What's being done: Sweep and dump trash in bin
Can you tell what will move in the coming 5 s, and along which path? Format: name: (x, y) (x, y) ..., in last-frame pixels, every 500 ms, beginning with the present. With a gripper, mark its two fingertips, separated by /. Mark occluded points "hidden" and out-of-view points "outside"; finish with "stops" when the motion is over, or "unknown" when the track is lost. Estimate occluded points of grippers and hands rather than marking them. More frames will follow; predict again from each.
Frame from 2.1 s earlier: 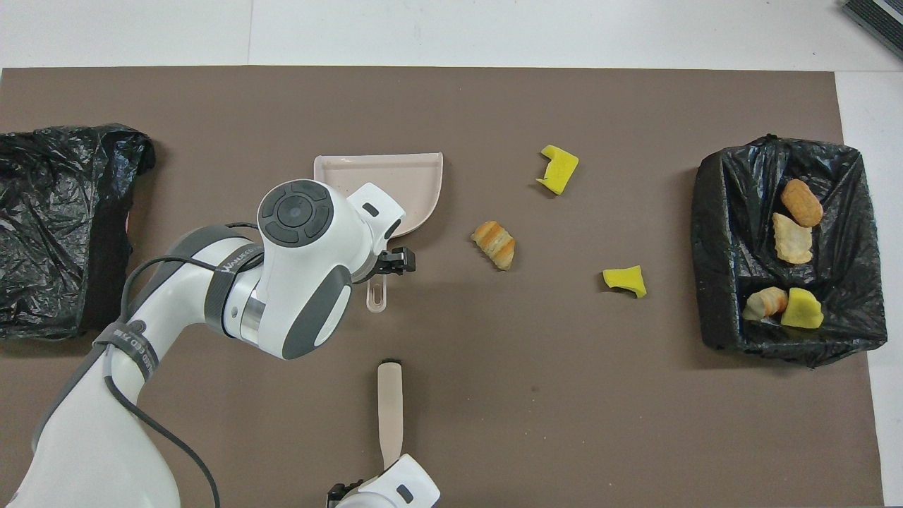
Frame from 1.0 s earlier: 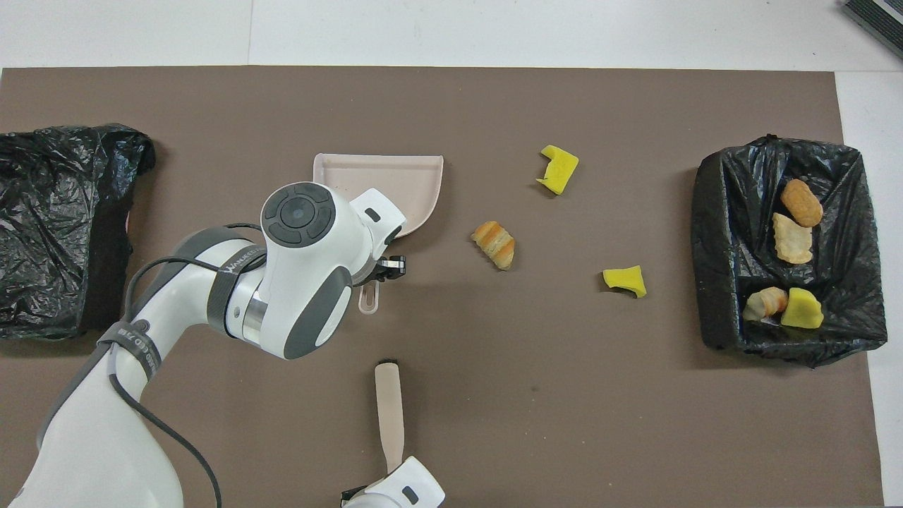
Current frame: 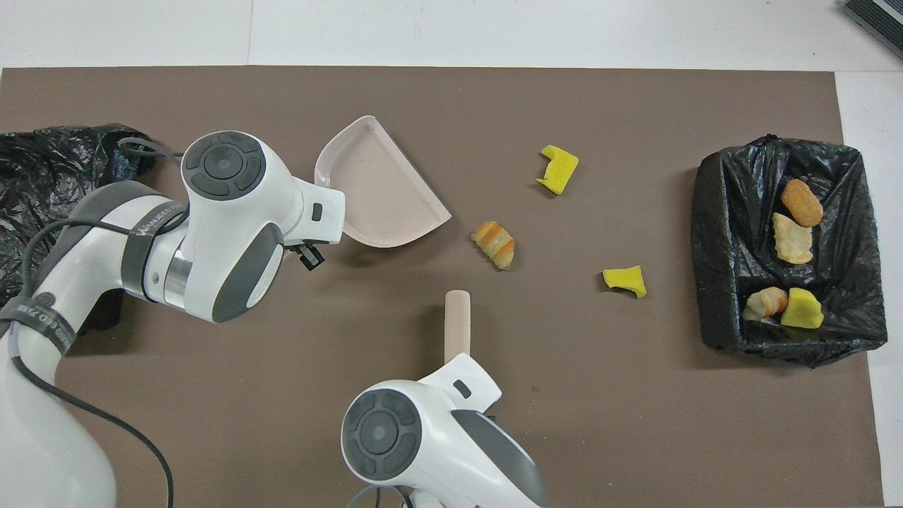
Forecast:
beige dustpan: (364, 200) (362, 220) (369, 236) (379, 246) (382, 252) stops
beige hand brush: (457, 380) (534, 323) (613, 282) (662, 288) (662, 315) (614, 314) (549, 307) (488, 309) (466, 308) (446, 305) (545, 250)
striped croissant piece: (494, 244) (494, 244) (494, 244) (494, 244) (494, 244) (494, 244) (485, 244) (451, 245) (412, 250) (374, 255) (374, 255)
yellow sponge scrap: (625, 281) (625, 281) hidden hidden hidden (595, 277) (524, 274) (462, 280) (428, 285) (395, 289) (395, 289)
robot's left gripper: (303, 246)/(292, 232) (290, 255)/(281, 239) (293, 267)/(285, 251) (302, 276)/(296, 259) (303, 283)/(296, 266) stops
robot's right gripper: (465, 420)/(449, 419) (547, 363)/(530, 363) (619, 317)/(602, 318) (658, 293)/(641, 293) (664, 347)/(647, 345) (619, 345)/(604, 343) (550, 335)/(535, 335) (500, 339)/(485, 341) (448, 361)/(433, 365) (462, 339)/(447, 342) (557, 280)/(542, 282)

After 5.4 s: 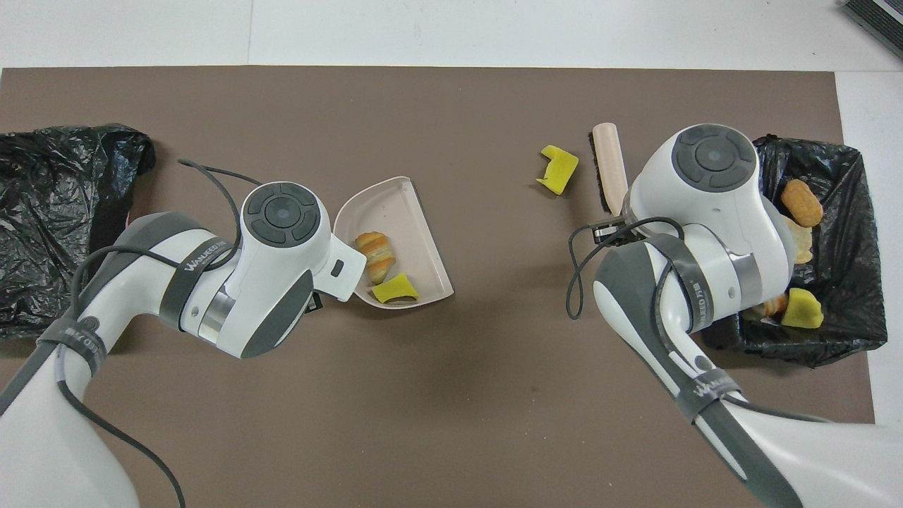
beige dustpan: (382, 253) (382, 253) (382, 253) (380, 253) (377, 253) (371, 253) (364, 252) (360, 251) (360, 251) (360, 251) (341, 250)
beige hand brush: (619, 209) (588, 198) (521, 220) (454, 257) (451, 256) (467, 249) (447, 276) (431, 327) (431, 377) (428, 427) (405, 466)
striped croissant piece: (374, 255) (374, 255) (374, 255) (366, 258) (361, 260) (355, 260) (348, 258) (346, 254) (346, 246) (346, 238) (329, 236)
yellow sponge scrap: (395, 289) (395, 289) (395, 289) (386, 286) (382, 284) (377, 284) (368, 288) (360, 287) (355, 282) (350, 278) (330, 276)
notched yellow sponge scrap: (557, 169) (533, 181) (481, 215) (417, 248) (410, 244) (424, 238) (408, 262) (396, 288) (395, 291) (391, 292) (370, 293)
robot's left gripper: (302, 284)/(296, 267) (302, 284)/(296, 267) (302, 285)/(296, 269) (301, 286)/(295, 270) (301, 285)/(295, 269) (288, 279)/(284, 262) (283, 275)/(279, 258) (277, 273)/(274, 256) (278, 272)/(275, 256) (277, 273)/(274, 256) (261, 269)/(259, 252)
robot's right gripper: (635, 237)/(620, 239) (618, 207)/(605, 212) (529, 244)/(516, 251) (447, 294)/(433, 298) (462, 279)/(448, 282) (498, 279)/(482, 282) (456, 304)/(441, 306) (449, 354)/(434, 356) (447, 414)/(432, 419) (446, 465)/(430, 468) outside

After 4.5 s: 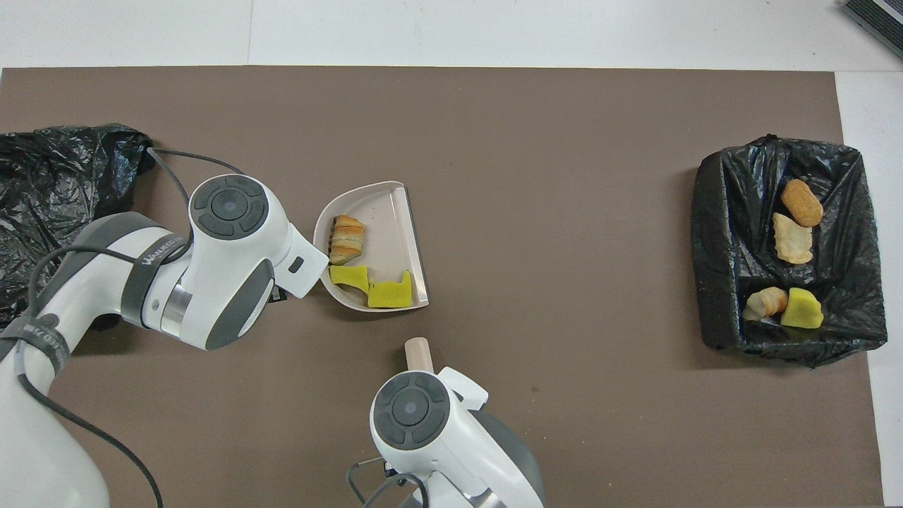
beige dustpan: (360, 251) (341, 250) (296, 239) (209, 219) (109, 208) (34, 205) (0, 195) hidden hidden hidden hidden
beige hand brush: (429, 426) (405, 466) (400, 469) (407, 453) (416, 432) (420, 420) stops
striped croissant piece: (346, 238) (329, 237) (284, 223) (198, 201) (96, 190) (37, 192) hidden hidden (20, 194) stops
yellow sponge scrap: (350, 278) (331, 276) (280, 263) (192, 245) (89, 238) (31, 240) hidden hidden hidden hidden hidden
notched yellow sponge scrap: (391, 292) (371, 293) (318, 285) (230, 271) (131, 264) (49, 262) (1, 255) hidden hidden (3, 229) (2, 238)
robot's left gripper: (277, 273)/(274, 256) (262, 269)/(260, 252) (207, 247)/(208, 229) (99, 218)/(101, 198) outside outside outside outside outside outside outside
robot's right gripper: (446, 464)/(430, 467) outside outside (417, 489)/(401, 490) (425, 469)/(411, 470) (431, 449)/(412, 450) (438, 438)/(384, 440) (473, 375)/(414, 379) (591, 302)/(525, 317) (735, 247)/(669, 256) (839, 236)/(768, 230)

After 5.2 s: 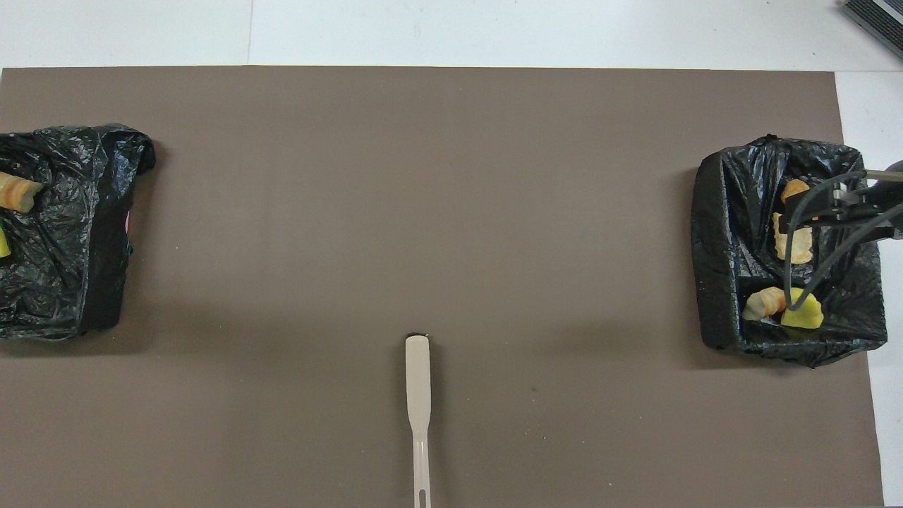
beige dustpan: hidden hidden hidden hidden (0, 207) (56, 216) (165, 226) (272, 226) (344, 218) (383, 211) (399, 204)
robot's left gripper: outside outside outside outside outside outside (43, 263)/(34, 242) (215, 304)/(197, 292) (325, 300)/(307, 295) (374, 281)/(356, 279) (403, 268)/(385, 268)
robot's right gripper: (860, 235)/(786, 224) (846, 243)/(773, 232) (845, 247)/(772, 239) stops

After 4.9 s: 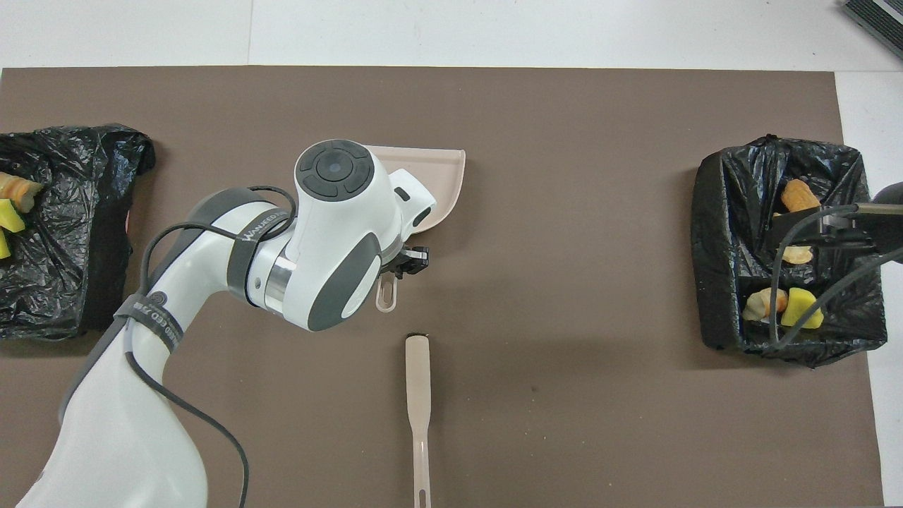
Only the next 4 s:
beige dustpan: (397, 205) (414, 196) stops
robot's left gripper: (398, 270)/(380, 270) (421, 260)/(404, 261) (433, 246)/(389, 247) (377, 209)/(321, 218) (247, 202)/(184, 206) (144, 239)/(64, 237) (109, 275)/(21, 272) (115, 256)/(31, 254) (112, 251)/(28, 250)

